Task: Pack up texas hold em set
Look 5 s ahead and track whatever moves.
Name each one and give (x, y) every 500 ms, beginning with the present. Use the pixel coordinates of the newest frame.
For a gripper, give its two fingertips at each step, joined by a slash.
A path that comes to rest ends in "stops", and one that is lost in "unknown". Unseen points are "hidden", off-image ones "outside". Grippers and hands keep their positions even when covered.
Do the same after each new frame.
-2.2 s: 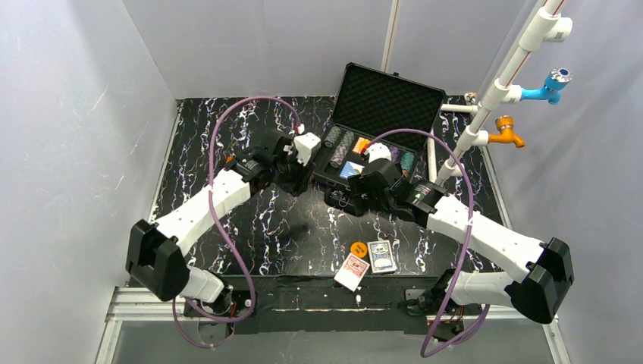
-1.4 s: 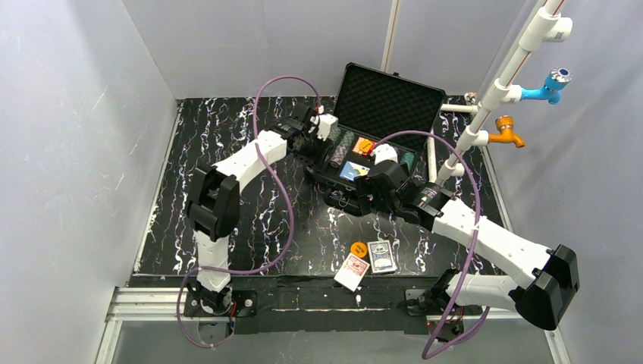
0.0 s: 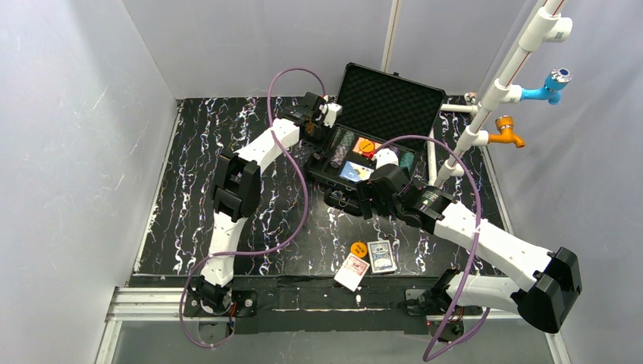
left gripper: (315, 149)/(327, 152) (315, 149)/(327, 152) (312, 144)/(324, 147) (306, 150)/(317, 152) (306, 158)/(317, 160) (302, 151)/(317, 152) (285, 126)/(310, 125) (242, 136)/(284, 139) (213, 149)/(267, 158) stops
right gripper: (365, 216)/(383, 214) (365, 216)/(383, 214) (365, 217)/(383, 214) (364, 218)/(383, 215) (363, 219)/(382, 216) (362, 218)/(382, 215) (361, 213)/(381, 211) (354, 212)/(376, 210) (347, 212)/(370, 211) (342, 216)/(367, 216) (346, 227)/(375, 225)

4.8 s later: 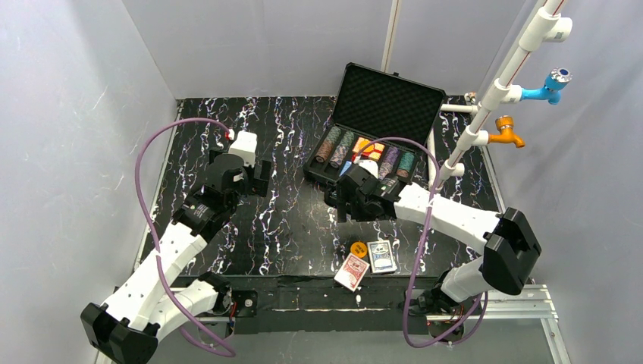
blue and white card deck: (381, 256) (381, 256) (381, 256) (381, 256) (381, 256) (378, 244) (377, 239) (378, 239) (371, 226) (358, 198) (356, 178)
right gripper: (342, 221)/(370, 219) (355, 237)/(385, 235) (364, 250)/(396, 248) (365, 254)/(396, 250) (367, 254)/(394, 250) (364, 243)/(392, 238) (363, 239)/(391, 234) (364, 240)/(392, 236) (358, 228)/(384, 223) (346, 204)/(371, 195) (344, 184)/(367, 174)

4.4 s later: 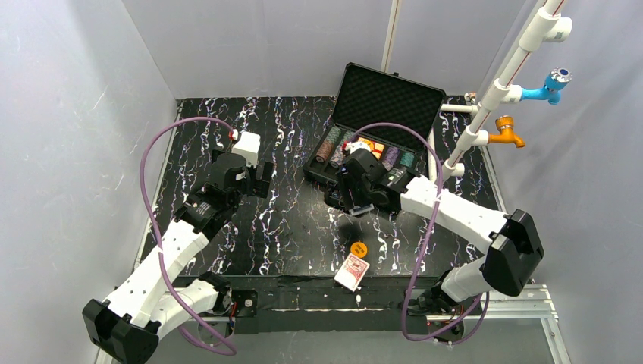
blue and white card deck: (359, 202) (356, 183) (354, 163) (353, 148) (358, 147) (367, 145) (373, 143) stops
right gripper: (347, 208)/(372, 199) (345, 188)/(368, 178) (343, 168)/(364, 157) (343, 154)/(363, 141) (349, 153)/(367, 138) (361, 152)/(373, 136) (368, 151)/(378, 134) (368, 151)/(378, 133) (368, 150)/(378, 133) (366, 150)/(378, 132) (356, 145)/(374, 129)

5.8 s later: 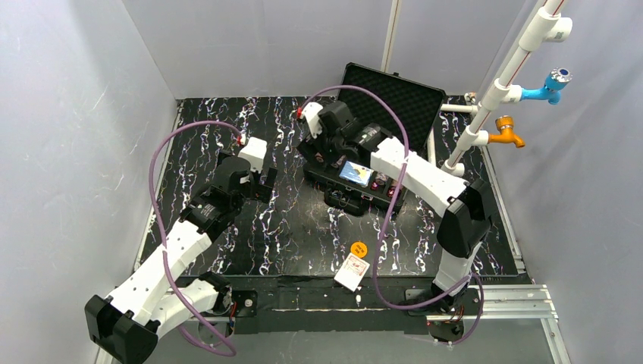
orange round button: (359, 249) (359, 249) (359, 249) (359, 249) (359, 249) (359, 249) (358, 249) (356, 248) (351, 245) (347, 241) (342, 236)
right gripper: (302, 150)/(328, 164) (324, 207)/(350, 207) (335, 233)/(364, 231) (341, 245)/(372, 246) (344, 250)/(372, 251) (347, 251)/(370, 252) (348, 249)/(368, 249) (347, 248)/(366, 248) (343, 246)/(361, 244) (338, 242)/(356, 239) (334, 237)/(351, 234)

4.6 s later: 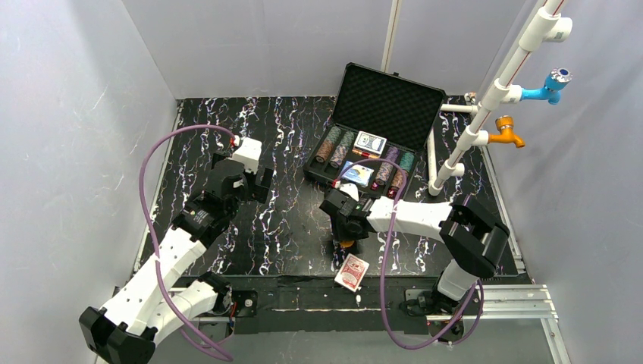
orange round button: (346, 240) (341, 235) (337, 228) (333, 216) (338, 197) (347, 181) (353, 174) stops
right gripper: (338, 241)/(355, 238) (333, 236)/(350, 233) (329, 230)/(346, 226) (325, 219)/(342, 215) (330, 199)/(347, 196) (339, 181)/(356, 179) (345, 174)/(362, 172) (348, 172)/(365, 170) (348, 171)/(366, 169) (348, 171)/(367, 169) (343, 169)/(370, 168)

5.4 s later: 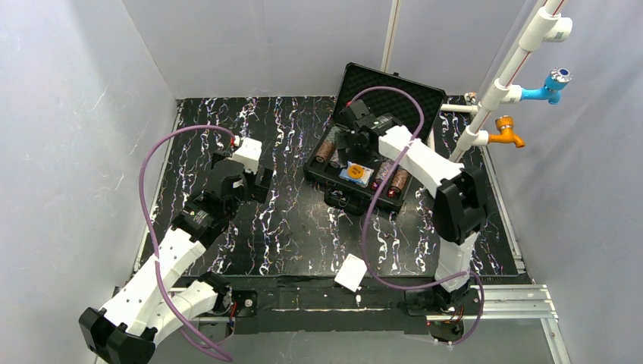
red and white card deck: (352, 272) (352, 272) (352, 272) (352, 272) (352, 272) (351, 271) (347, 267) (344, 264) (334, 248) stops
right gripper: (343, 165)/(371, 163) (351, 187)/(383, 186) (354, 214)/(389, 219) (358, 232)/(395, 244) (348, 253)/(385, 270) (340, 263)/(372, 279) (334, 262)/(366, 273) (328, 261)/(360, 267) (320, 254)/(347, 241) (321, 258)/(344, 238) (323, 257)/(344, 237)

